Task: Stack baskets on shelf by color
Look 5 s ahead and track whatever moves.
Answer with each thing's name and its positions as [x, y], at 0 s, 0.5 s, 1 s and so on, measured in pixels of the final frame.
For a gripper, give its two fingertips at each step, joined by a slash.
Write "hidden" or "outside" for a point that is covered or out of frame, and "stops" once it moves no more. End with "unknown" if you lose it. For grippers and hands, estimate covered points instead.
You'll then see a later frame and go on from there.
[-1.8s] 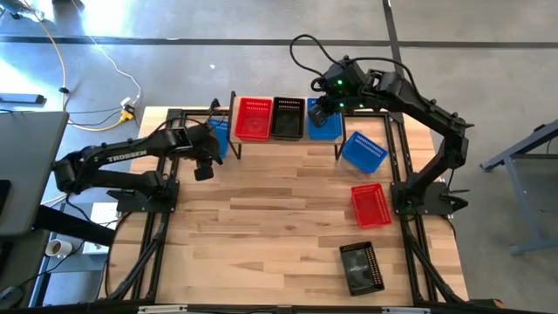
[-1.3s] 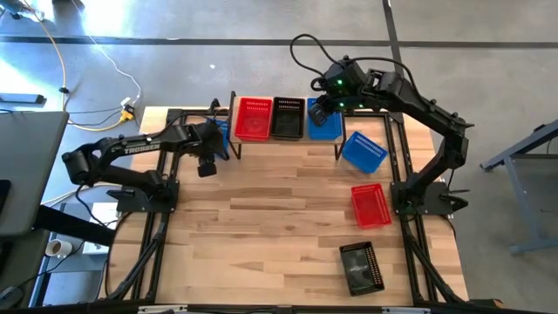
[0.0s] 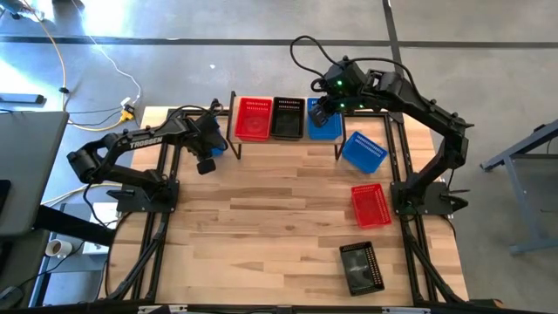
blue plastic basket: [214, 138] [208, 138] [197, 126] [195, 105] [205, 99] [222, 108] [239, 118] [247, 121] [250, 123] stops
robot's left gripper: [209, 155]/[210, 156] [204, 151]/[204, 151] [197, 142]/[197, 142] [196, 122]/[196, 122] [202, 121]/[202, 121] [216, 132]/[216, 132] [231, 140]/[231, 140] [236, 144]/[236, 144] [236, 142]/[236, 142] [240, 144]/[240, 144] [242, 146]/[241, 148]
robot's right gripper: [314, 105]/[317, 102] [314, 105]/[317, 102] [313, 105]/[317, 103] [312, 108]/[315, 106] [305, 119]/[310, 116] [299, 136]/[306, 132] [289, 131]/[297, 129] [270, 135]/[278, 132] [265, 132]/[273, 130] [265, 125]/[270, 124] [266, 123]/[266, 123]

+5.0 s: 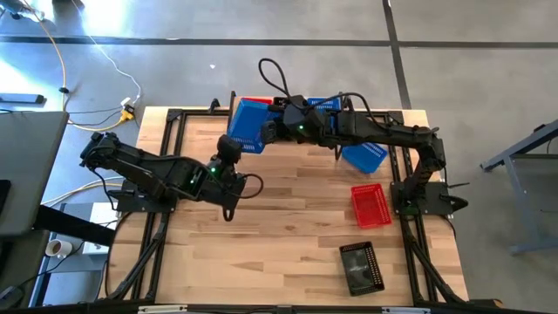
blue plastic basket: [251, 126] [259, 121] [277, 108] [302, 98] [323, 95] [330, 98] [327, 92] [318, 95] [327, 101] [326, 108] [326, 111]
robot's left gripper: [242, 146]/[241, 148] [242, 146]/[241, 154] [242, 151]/[243, 161] [239, 135]/[241, 145] [236, 126]/[239, 136] [234, 125]/[238, 135] [232, 121]/[236, 132] stops
robot's right gripper: [266, 123]/[266, 123] [274, 112]/[274, 112] [291, 99]/[291, 99] [317, 89]/[317, 89] [337, 90]/[337, 90] [341, 97]/[341, 97] [338, 92]/[338, 92] [329, 93]/[329, 93] [338, 101]/[338, 101] [338, 105]/[338, 105] [337, 108]/[337, 108]

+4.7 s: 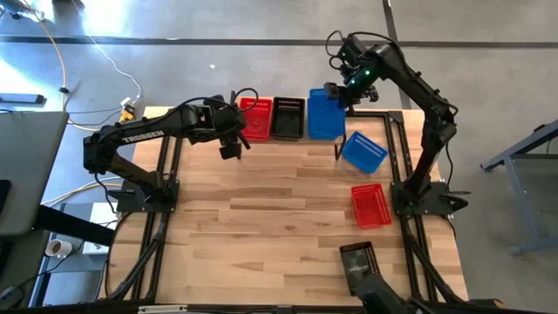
robot's left gripper: [231, 120]/[234, 130] [231, 120]/[234, 130] [231, 120]/[234, 131] [231, 120]/[234, 131] [231, 121]/[235, 131] [231, 122]/[236, 132] [233, 128]/[238, 137] [236, 136]/[240, 145] [231, 148]/[235, 158] [232, 162]/[234, 173] [233, 166]/[236, 177]
robot's right gripper: [338, 107]/[338, 107] [337, 108]/[337, 108] [337, 108]/[337, 108] [336, 107]/[341, 107] [339, 107]/[343, 106] [338, 115]/[342, 113] [351, 137]/[355, 135] [355, 161]/[359, 159] [354, 184]/[359, 182] [362, 209]/[366, 207] [366, 233]/[371, 231]

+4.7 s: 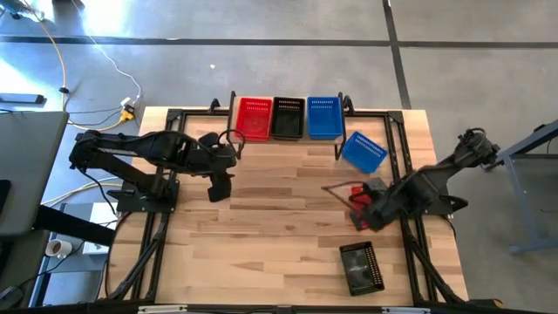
black plastic basket: [361, 268] [361, 268] [361, 268] [360, 269] [359, 270] [359, 273] [352, 275] [349, 275] [339, 265] [315, 234] [292, 193]
robot's left gripper: [232, 164]/[234, 175] [234, 166]/[237, 176] [233, 166]/[237, 176] [233, 167]/[238, 176] [233, 167]/[238, 176] [233, 169]/[237, 179] [233, 169]/[237, 179] [233, 169]/[237, 179] [233, 168]/[237, 177] [232, 157]/[238, 166] [229, 138]/[235, 147]
robot's right gripper: [364, 219]/[369, 218] [369, 241]/[374, 239] [377, 256]/[381, 253] [377, 268]/[382, 265] [376, 278]/[381, 276] [376, 285]/[380, 283] [373, 284]/[378, 282] [373, 285]/[374, 285] [359, 278]/[359, 278] [331, 248]/[331, 248] [307, 207]/[307, 207]

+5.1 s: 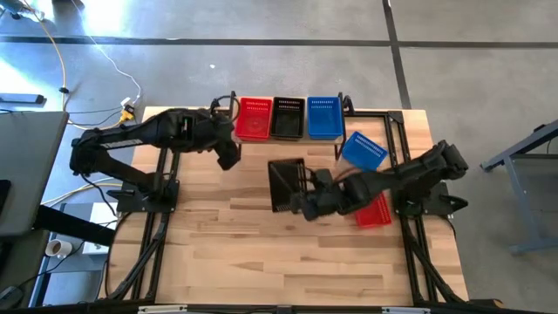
black plastic basket: [288, 185] [280, 139] [288, 99] [295, 92] [287, 104] [287, 109] [289, 112] [289, 117] stops
robot's left gripper: [227, 134]/[234, 142] [222, 124]/[229, 132] [222, 124]/[229, 132] [222, 124]/[229, 132] [222, 124]/[229, 132] [222, 124]/[229, 132] [222, 124]/[229, 132] [222, 124]/[229, 132] [225, 129]/[231, 137] [230, 142]/[236, 151] [232, 148]/[237, 158]
robot's right gripper: [303, 199]/[303, 199] [294, 153]/[294, 153] [302, 114]/[302, 114] [307, 112]/[307, 112] [298, 124]/[298, 124] [300, 126]/[300, 126] [303, 127]/[303, 127] [301, 126]/[306, 126] [313, 139]/[318, 137] [319, 156]/[323, 152] [343, 179]/[348, 177]

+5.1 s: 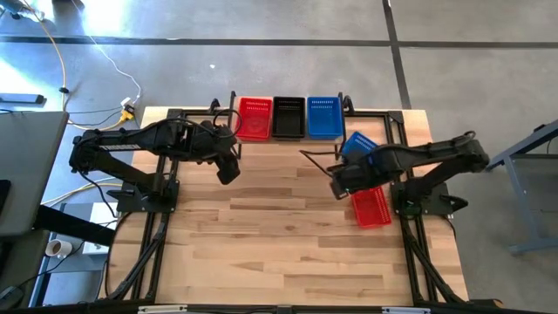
red plastic basket: [371, 205] [371, 205] [371, 205] [371, 205] [370, 205] [368, 204] [365, 204] [351, 197] [334, 184] [317, 179] [299, 179]
robot's left gripper: [232, 148]/[237, 157] [231, 149]/[237, 157] [231, 150]/[237, 158] [231, 150]/[237, 158] [231, 150]/[238, 158] [231, 151]/[238, 158] [231, 151]/[238, 158] [231, 154]/[239, 159] [243, 159]/[251, 163] [255, 166]/[263, 170] [256, 169]/[264, 173]
robot's right gripper: [348, 183]/[353, 181] [368, 195]/[373, 194] [377, 210]/[382, 209] [385, 213]/[390, 213] [384, 217]/[390, 216] [386, 217]/[389, 217] [384, 219]/[385, 219] [367, 212]/[367, 212] [351, 198]/[351, 198] [335, 188]/[335, 188] [317, 192]/[317, 192]

